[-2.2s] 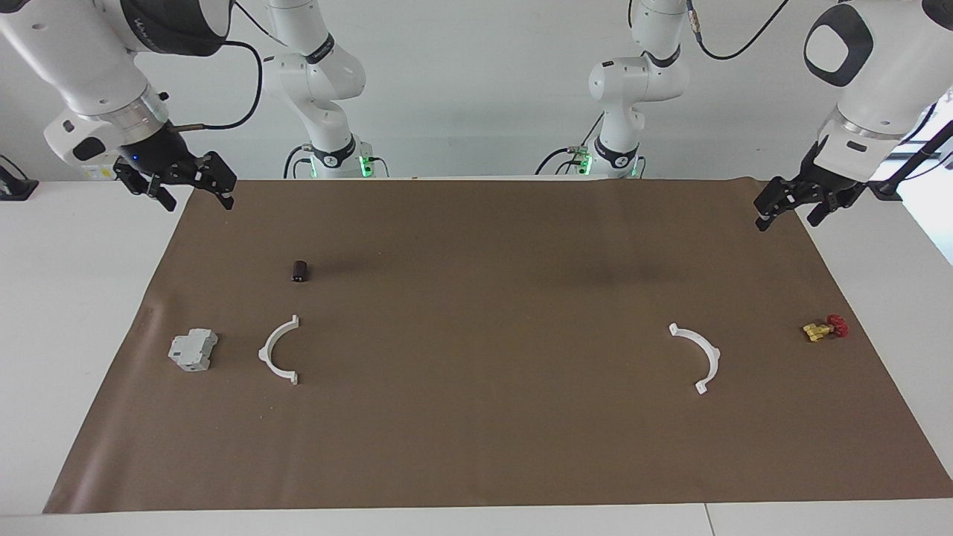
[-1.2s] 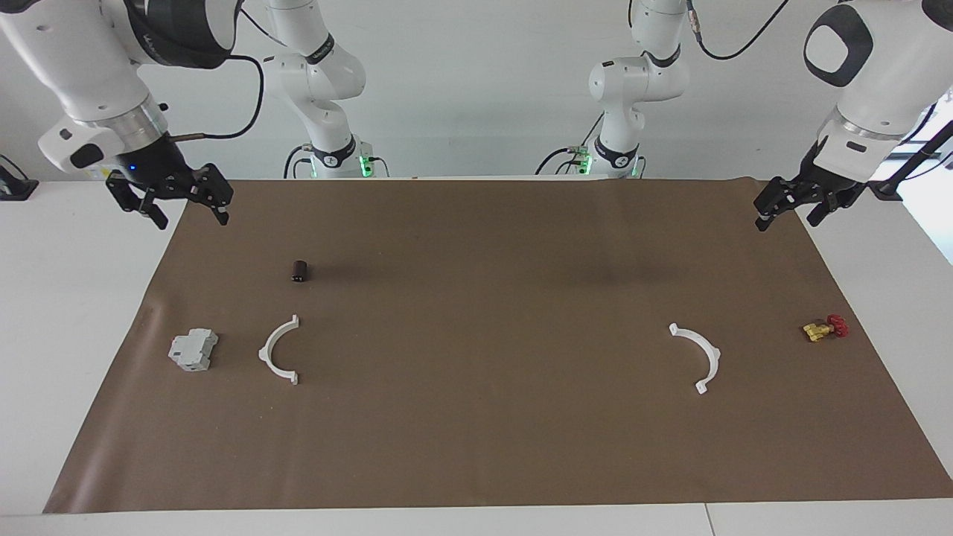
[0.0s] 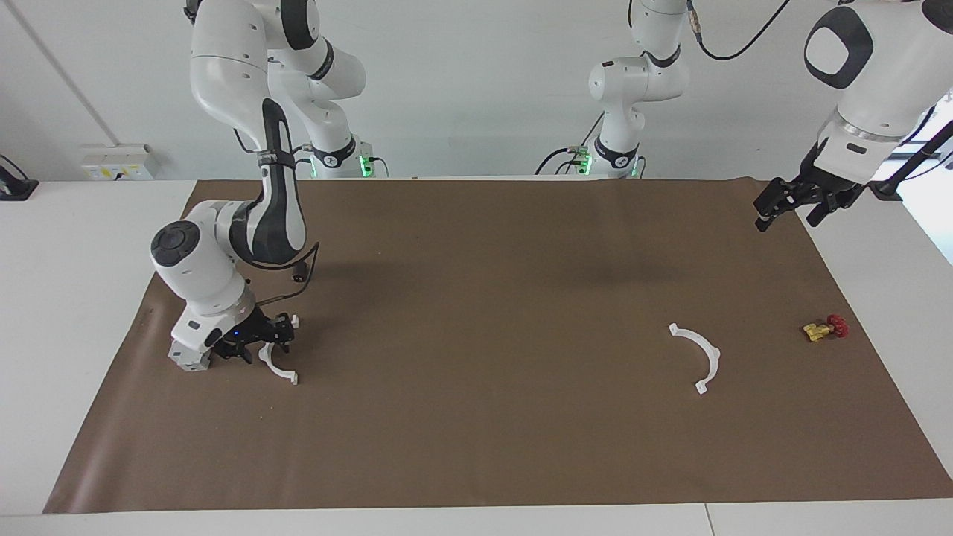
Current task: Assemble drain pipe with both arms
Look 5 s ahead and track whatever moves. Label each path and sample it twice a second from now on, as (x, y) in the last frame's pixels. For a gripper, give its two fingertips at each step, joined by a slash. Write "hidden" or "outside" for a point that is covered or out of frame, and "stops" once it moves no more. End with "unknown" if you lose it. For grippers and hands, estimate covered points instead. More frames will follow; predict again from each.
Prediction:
white half-ring pipe clamp: (277, 348) (277, 348) (277, 348) (277, 348) (280, 347) (329, 336) (434, 323) (500, 320) (503, 326) (505, 331) (506, 333)
white half-ring pipe clamp: (700, 356) (700, 356) (700, 356) (700, 356) (700, 356) (701, 354) (705, 350) (690, 346) (654, 340) (617, 334) (584, 340)
robot's left gripper: (764, 227)/(812, 222) (761, 229)/(809, 224) (736, 271)/(783, 267) (714, 320)/(757, 317) (698, 345)/(738, 341) (704, 351)/(727, 348) (712, 351)/(720, 350) (723, 336)/(732, 335) (691, 329)/(700, 327) (632, 327)/(641, 325) (590, 339)/(598, 336)
robot's right gripper: (250, 360)/(284, 350) (249, 358)/(276, 351) (253, 358)/(275, 352) (256, 357)/(274, 352) (262, 356)/(273, 353) (283, 347)/(294, 344) (427, 321)/(438, 320) (485, 324)/(495, 324) (487, 330)/(496, 330) (485, 333)/(505, 332) (422, 331)/(468, 331)

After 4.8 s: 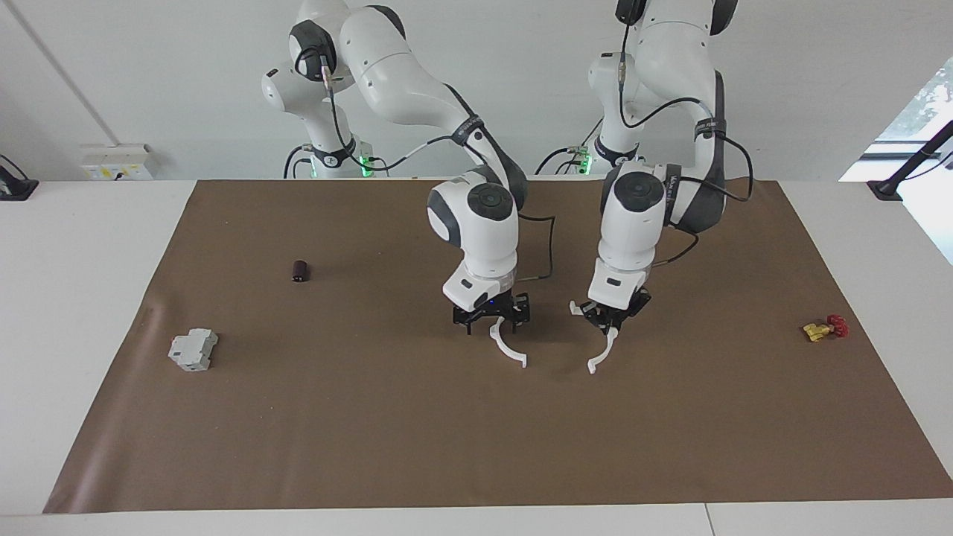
white half-ring pipe clamp: (599, 335) (567, 345) (554, 343) (549, 339) (545, 335) stops
robot's left gripper: (607, 331)/(616, 328) (575, 343)/(584, 340) (561, 342)/(570, 340) (555, 338)/(564, 336) (553, 337)/(562, 335) (550, 332)/(559, 330) (550, 332)/(558, 330) (539, 329)/(562, 325) (547, 330)/(587, 321) (621, 319)/(663, 311) (711, 278)/(757, 271)
robot's right gripper: (471, 333)/(510, 332) (340, 316)/(390, 317) (241, 248)/(293, 252) (206, 219)/(257, 219) (207, 222)/(258, 221) (205, 227)/(256, 225) (199, 228)/(251, 225) (185, 226)/(237, 224) (176, 208)/(231, 205) stops

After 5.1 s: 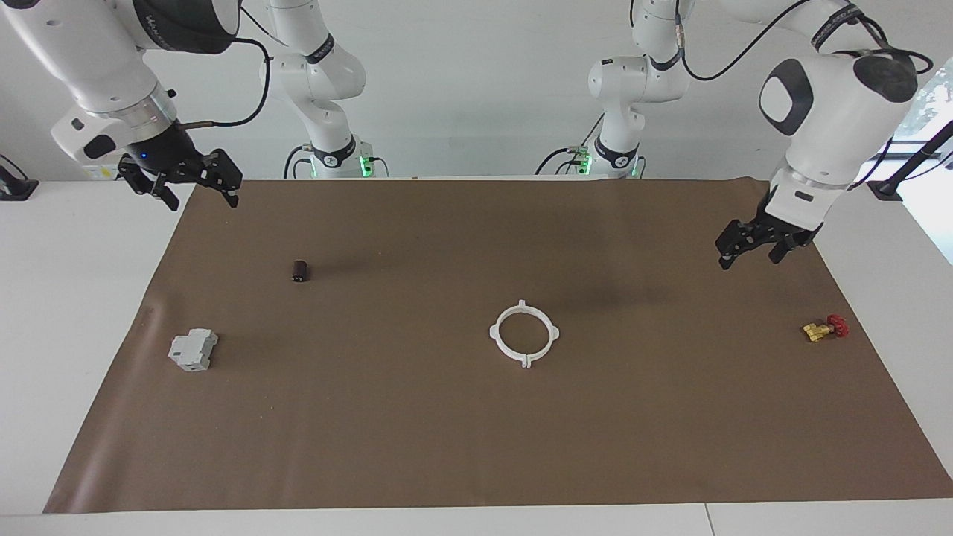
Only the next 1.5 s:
robot's left gripper: (726, 266)/(773, 260) (763, 217)/(810, 211) (770, 200)/(817, 194) (771, 205)/(820, 199)

